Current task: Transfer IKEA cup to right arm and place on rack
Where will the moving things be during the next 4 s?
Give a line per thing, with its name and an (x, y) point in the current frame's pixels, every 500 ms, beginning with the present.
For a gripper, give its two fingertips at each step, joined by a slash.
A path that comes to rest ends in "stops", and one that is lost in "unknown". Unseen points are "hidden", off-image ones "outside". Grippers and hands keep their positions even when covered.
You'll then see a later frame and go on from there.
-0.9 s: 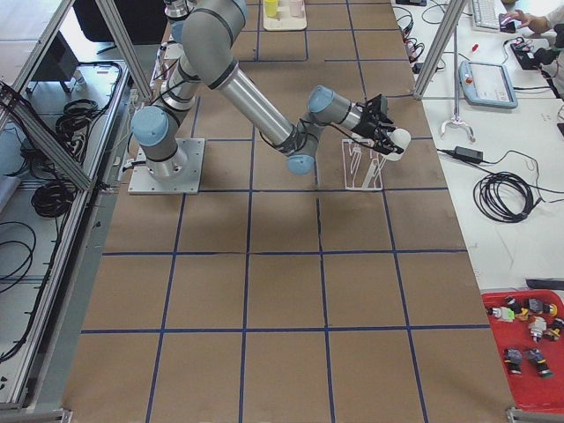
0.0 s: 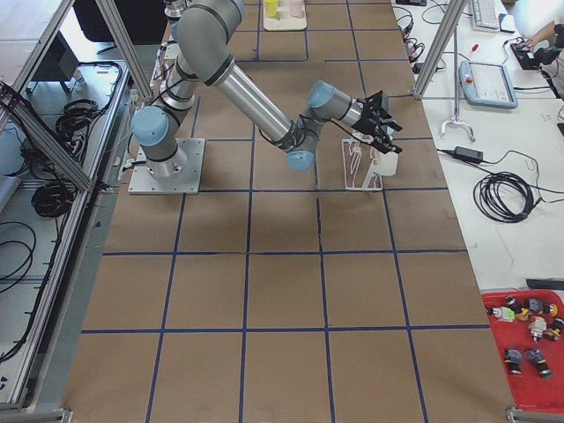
robot's right gripper: (402, 129)/(402, 150) (390, 113)/(390, 134) (375, 90)/(377, 110) (343, 61)/(344, 79) (309, 51)/(309, 69) (302, 53)/(302, 71) stops

